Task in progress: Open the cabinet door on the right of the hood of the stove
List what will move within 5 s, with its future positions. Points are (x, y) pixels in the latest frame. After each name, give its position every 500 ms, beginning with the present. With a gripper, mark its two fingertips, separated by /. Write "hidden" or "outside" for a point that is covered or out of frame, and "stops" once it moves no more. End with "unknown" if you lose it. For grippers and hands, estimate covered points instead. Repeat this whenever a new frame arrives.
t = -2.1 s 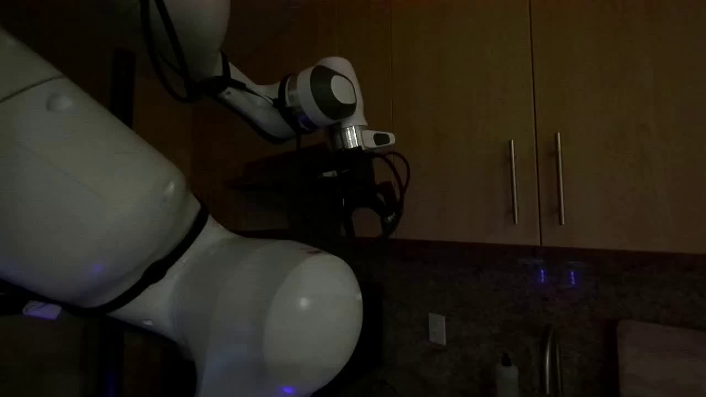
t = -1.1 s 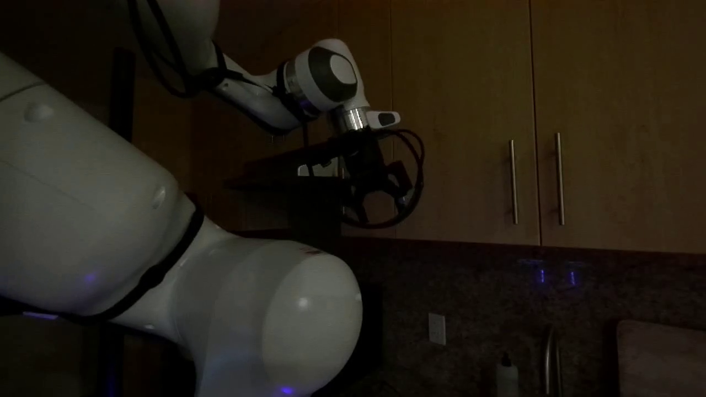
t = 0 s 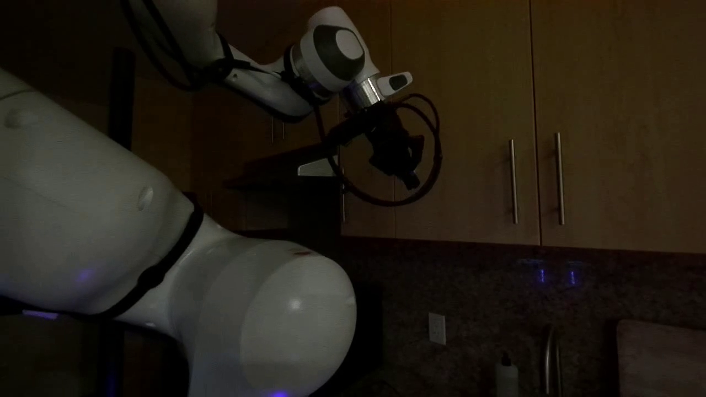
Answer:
gripper: (418, 186)/(413, 188) (421, 168)/(421, 168) (448, 147)/(448, 147) (453, 159)/(453, 159) (443, 173)/(443, 174) (447, 184)/(447, 184) (474, 174)/(474, 174) (480, 184)/(479, 184) (480, 189)/(480, 189) (503, 162)/(503, 162) (495, 166)/(495, 166)

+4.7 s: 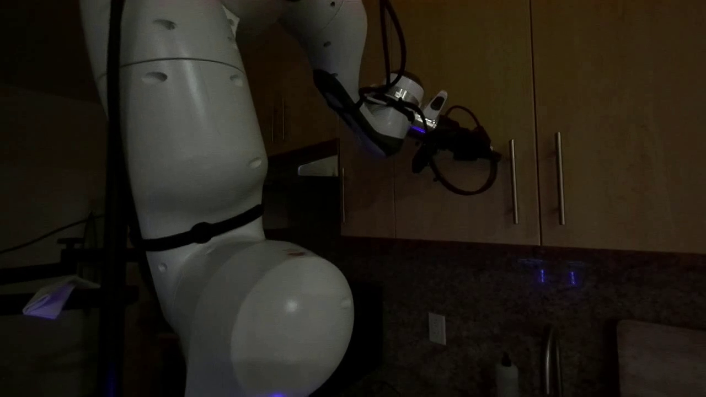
gripper: (500, 158)/(499, 158) (498, 168)/(497, 168) (509, 176)/(509, 176) (513, 181)/(513, 181) (510, 180)/(510, 180) (511, 174)/(511, 174) (499, 167)/(498, 167) (480, 168)/(479, 170) (483, 172)/(476, 181) (497, 156)/(486, 173) (502, 159)/(493, 178)

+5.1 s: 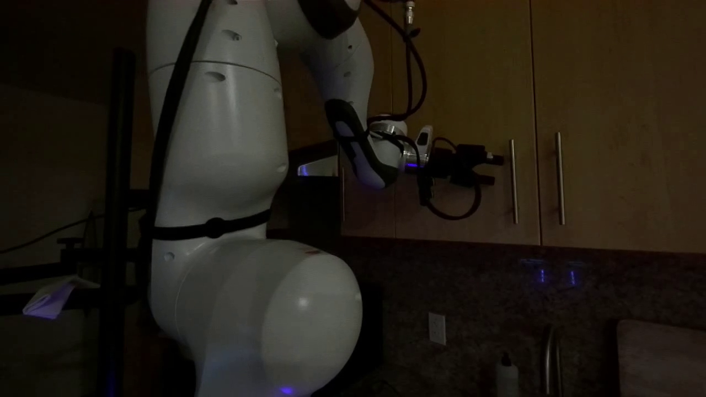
gripper: (503, 160)/(495, 179) (504, 169)/(499, 185) (502, 169)/(501, 183) (499, 173)/(500, 184) (496, 179)/(496, 189) (496, 176)/(496, 187) (504, 167)/(503, 182) (517, 169)/(515, 183) stops

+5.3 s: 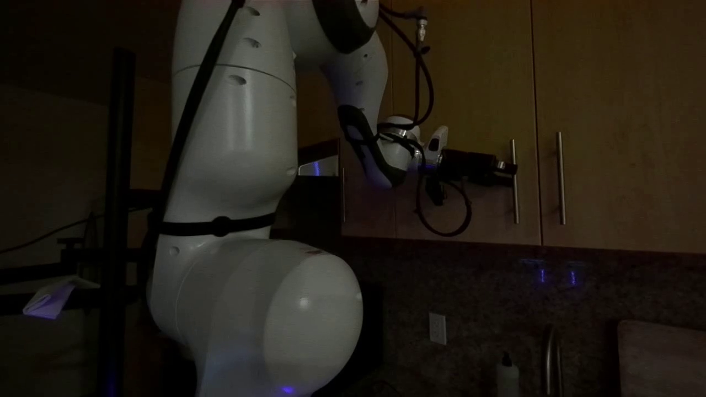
wooden cabinet door with metal handle: (464, 120) (464, 120) (464, 120) (464, 120) (464, 120) (464, 121) (461, 121) (459, 121) (456, 122) (454, 122) (450, 123)
gripper: (517, 169)/(513, 181) (518, 171)/(514, 181) (529, 172)/(520, 181) (534, 173)/(523, 180) (532, 174)/(523, 180) (530, 174)/(521, 180) (520, 177)/(515, 180) (510, 178)/(509, 180) (503, 177)/(505, 180) (493, 176)/(499, 179) (473, 176)/(486, 179)

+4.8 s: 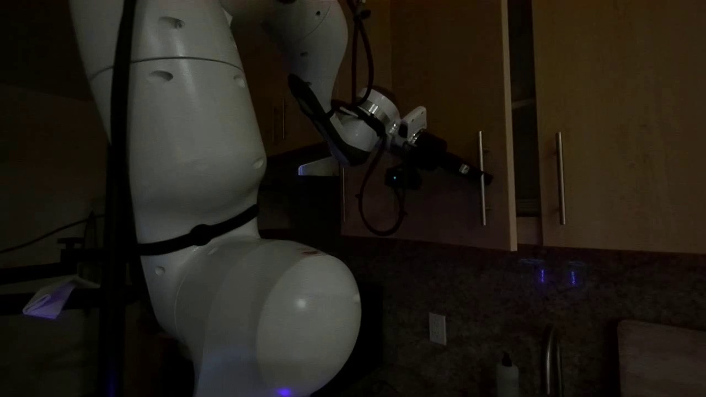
wooden cabinet door with metal handle: (452, 122) (446, 123) (439, 124) (428, 125) (415, 126) (404, 126) (406, 126) (408, 126) (414, 126) stops
gripper: (482, 176)/(492, 179) (463, 176)/(479, 179) (439, 179)/(462, 179) (409, 180)/(441, 179) (379, 181)/(416, 180) (358, 182)/(398, 181) (362, 182)/(402, 179) (363, 180)/(403, 177) (369, 161)/(407, 156) (365, 150)/(398, 149) (346, 142)/(376, 141)

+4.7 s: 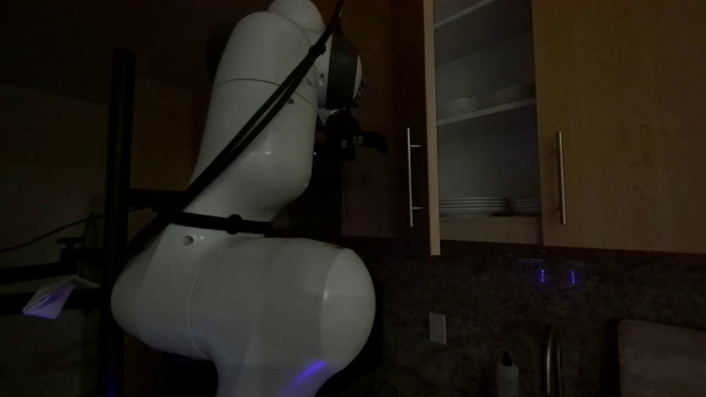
gripper: (356, 149)/(386, 149) (341, 132)/(372, 132) (350, 109)/(380, 115) (370, 102)/(401, 109) (432, 85)/(465, 75) (484, 85)/(513, 70) (500, 119)/(508, 114) (514, 137)/(498, 130) (493, 146)/(468, 132) (479, 149)/(455, 129) (475, 156)/(451, 136)

